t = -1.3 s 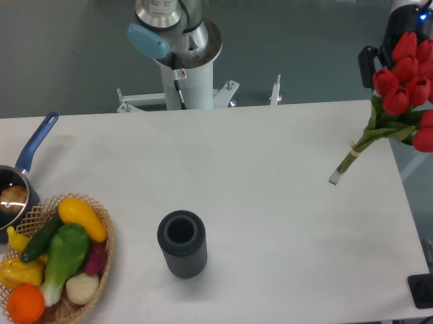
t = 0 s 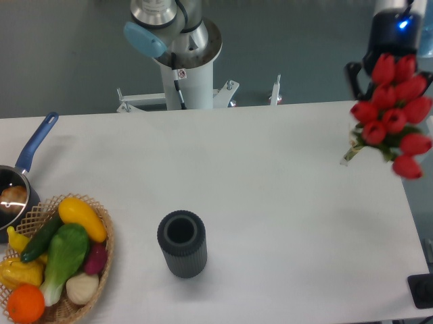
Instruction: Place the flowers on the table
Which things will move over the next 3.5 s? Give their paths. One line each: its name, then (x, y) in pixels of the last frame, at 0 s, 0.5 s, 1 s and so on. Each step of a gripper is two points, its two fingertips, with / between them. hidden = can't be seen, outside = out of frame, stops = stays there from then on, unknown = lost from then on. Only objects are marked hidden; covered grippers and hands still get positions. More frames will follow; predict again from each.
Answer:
red tulip bouquet: (388, 116) (338, 170) (307, 194) (285, 211) (276, 217) (271, 220) stops
gripper: (393, 127)/(369, 124) (351, 159)/(331, 157) (316, 186)/(299, 182) (301, 198)/(281, 192) (290, 204)/(272, 197) (303, 203)/(268, 191) (323, 188)/(283, 181) (345, 169)/(301, 164)

